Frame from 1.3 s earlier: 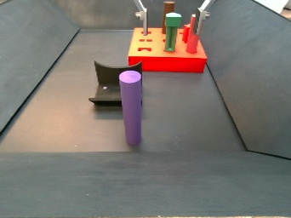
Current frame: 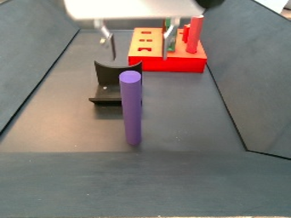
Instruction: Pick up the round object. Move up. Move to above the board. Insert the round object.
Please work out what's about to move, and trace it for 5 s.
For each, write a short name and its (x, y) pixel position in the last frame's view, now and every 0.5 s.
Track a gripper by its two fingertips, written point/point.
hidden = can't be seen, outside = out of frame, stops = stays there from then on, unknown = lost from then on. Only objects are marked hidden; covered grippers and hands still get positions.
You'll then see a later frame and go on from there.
purple cylinder: (132, 107) (132, 107) (132, 107) (130, 108) (129, 108) (129, 107) (135, 81) (143, 49) (157, 20) (157, 9) hidden
gripper: (116, 59)/(161, 58) (103, 89)/(149, 89) (106, 101)/(154, 102) (111, 99)/(141, 100) (117, 101)/(139, 101) (117, 99)/(139, 100) (113, 79)/(137, 80) (131, 39)/(156, 39) outside outside outside

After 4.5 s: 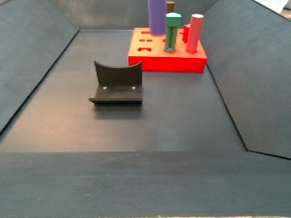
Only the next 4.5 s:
purple cylinder: (157, 9) hidden hidden hidden (159, 4) (162, 9) (165, 16) (169, 19) (170, 21) (170, 23)
gripper: outside outside outside outside outside outside (160, 4)/(173, 5) (164, 6)/(176, 6) (166, 5)/(178, 5) (162, 15)/(173, 16)

